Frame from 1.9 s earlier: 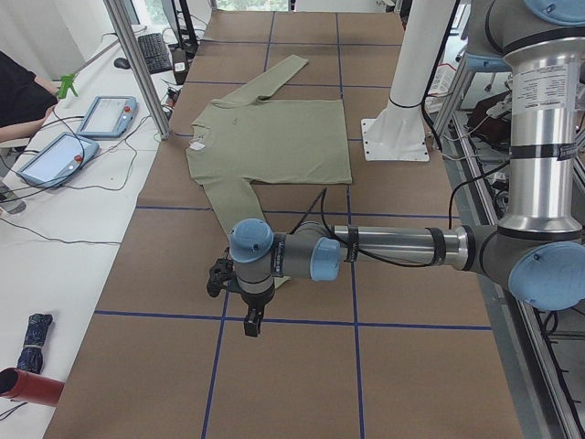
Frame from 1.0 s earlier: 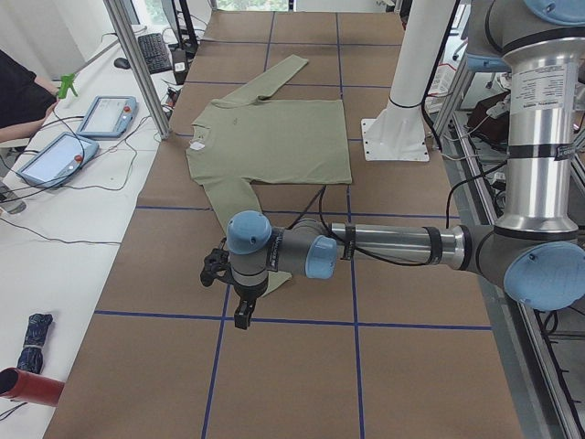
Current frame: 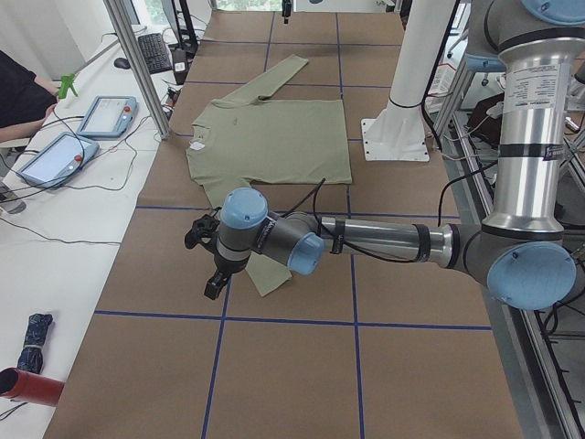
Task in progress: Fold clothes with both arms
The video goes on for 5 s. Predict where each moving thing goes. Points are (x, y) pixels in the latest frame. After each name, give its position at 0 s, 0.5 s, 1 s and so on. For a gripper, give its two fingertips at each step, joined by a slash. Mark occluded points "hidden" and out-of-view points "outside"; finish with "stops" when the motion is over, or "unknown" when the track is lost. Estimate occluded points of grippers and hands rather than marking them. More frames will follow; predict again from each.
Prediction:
robot's right gripper: (287, 25)/(284, 18) (291, 40)/(289, 34) (296, 54)/(295, 47) (300, 59)/(298, 51) (301, 60)/(300, 52) (302, 63)/(300, 55) (302, 64)/(301, 58) (302, 62)/(302, 60) (301, 60)/(301, 60) (295, 58)/(295, 58) (272, 57)/(272, 57)

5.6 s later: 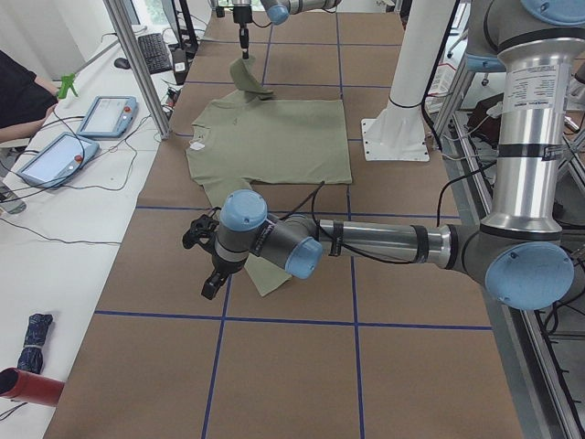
robot's left gripper: (212, 294)/(231, 268) (212, 299)/(232, 273) (213, 310)/(232, 283) (212, 314)/(231, 287) (209, 312)/(228, 285) (204, 310)/(223, 283) (208, 295)/(221, 267) (234, 281)/(238, 254) (261, 280)/(259, 254) (271, 290)/(266, 265) (274, 297)/(269, 273)
robot's right gripper: (246, 60)/(246, 60) (247, 102)/(247, 102) (257, 135)/(257, 134) (261, 148)/(261, 147) (264, 152)/(263, 151) (269, 156)/(264, 149) (269, 148)/(265, 137) (265, 107)/(266, 95) (265, 71)/(265, 60) (270, 60)/(270, 50) (272, 59)/(271, 49)

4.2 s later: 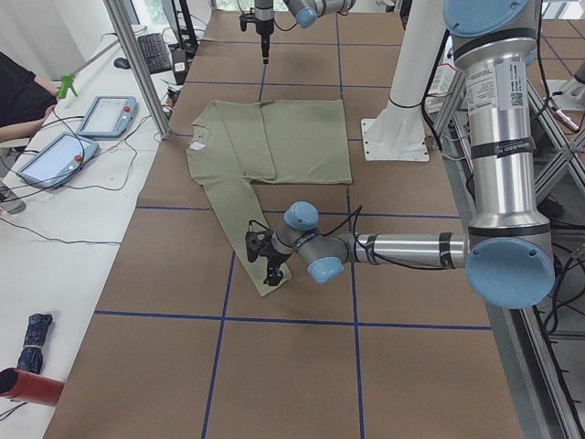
olive green long-sleeved shirt: (261, 159) (261, 159) (261, 159) (261, 159) (261, 159) (261, 158) (261, 157) (262, 155) (264, 150) (266, 145) (267, 143)
robot's left gripper: (265, 282)/(262, 257) (272, 293)/(268, 269) (274, 297)/(269, 273) (276, 296)/(271, 274) (276, 293)/(272, 276) (274, 284)/(272, 276) (278, 270)/(278, 269) (270, 225)/(270, 224) (245, 172)/(245, 171) (229, 118)/(229, 117) (250, 84)/(250, 84)
robot's right gripper: (267, 65)/(267, 55) (271, 60)/(271, 50) (272, 59)/(272, 49) (273, 58)/(272, 48) (273, 58)/(272, 48) (273, 58)/(272, 48) (273, 58)/(273, 48) (276, 55)/(275, 45) (279, 47)/(279, 38) stops

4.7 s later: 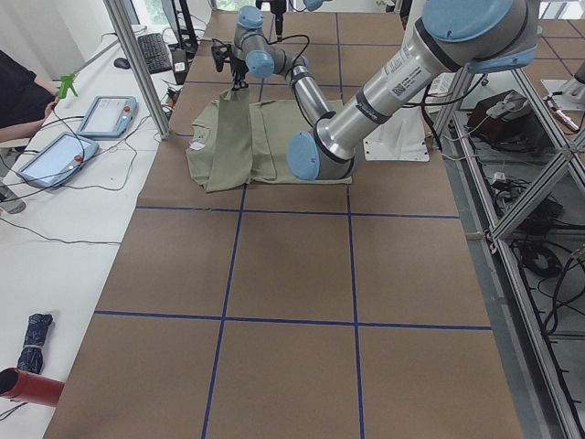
robot's left gripper: (235, 92)/(235, 92) (255, 86)/(255, 85) (265, 89)/(265, 88) (278, 91)/(273, 78) (274, 103)/(270, 86) (272, 125)/(272, 107) (279, 138)/(280, 119) stops
robot's right gripper: (281, 43)/(281, 34) (280, 43)/(281, 34) (280, 44)/(280, 35) (279, 44)/(280, 35) (279, 48)/(280, 40) (290, 67)/(292, 59) (313, 91)/(314, 81) (327, 101)/(328, 91) (333, 104)/(334, 92) (337, 106)/(337, 96) (339, 108)/(339, 98)

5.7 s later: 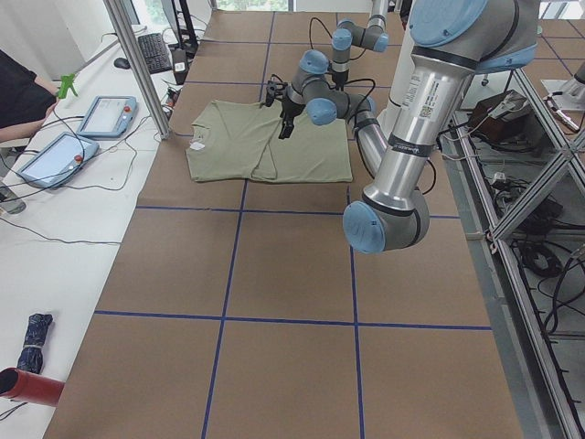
olive green long-sleeved shirt: (269, 142) (269, 141) (270, 141) (270, 140) (271, 140) (271, 140) (271, 140) (271, 140) (271, 140) (274, 138) (285, 137)
robot's left gripper: (281, 139)/(282, 119) (282, 144)/(283, 125) (306, 163)/(302, 145) (336, 174)/(329, 157) (341, 182)/(334, 167) (348, 183)/(341, 169) (348, 183)/(343, 172) (347, 182)/(344, 177) (347, 178)/(346, 177) (352, 168)/(352, 168) (364, 154)/(364, 154)
robot's right gripper: (339, 104)/(339, 103) (339, 102)/(339, 101) (341, 97)/(341, 97) (338, 95)/(338, 95) (337, 95)/(337, 95) (337, 95)/(337, 94) (336, 94)/(336, 94) (335, 94)/(335, 93) (335, 94)/(335, 93) (336, 91)/(336, 91) (350, 83)/(350, 83)

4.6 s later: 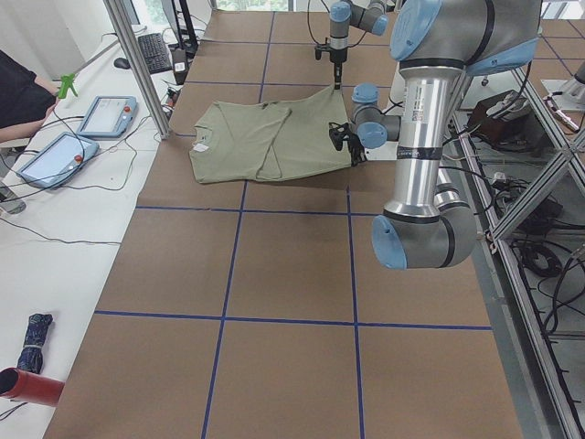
olive green long-sleeved shirt: (274, 138) (288, 136) (302, 134) (293, 138) (285, 141) (279, 141) (273, 142) (271, 141) stops
robot's left gripper: (354, 166)/(353, 166) (369, 151)/(368, 150) (384, 135)/(384, 134) (366, 137)/(366, 136) (329, 140)/(329, 139) (298, 145)/(298, 145) (267, 157)/(267, 156) (249, 171)/(249, 171) (244, 173)/(244, 172) (242, 176)/(242, 175) (241, 178)/(241, 177)
robot's right gripper: (337, 90)/(337, 90) (353, 81)/(353, 81) (364, 74)/(364, 74) (347, 73)/(347, 73) (318, 74)/(318, 74) (291, 74)/(291, 74) (275, 81)/(276, 81) (263, 90)/(264, 89) (256, 91)/(256, 91) (250, 90)/(251, 90) (247, 91)/(247, 91)

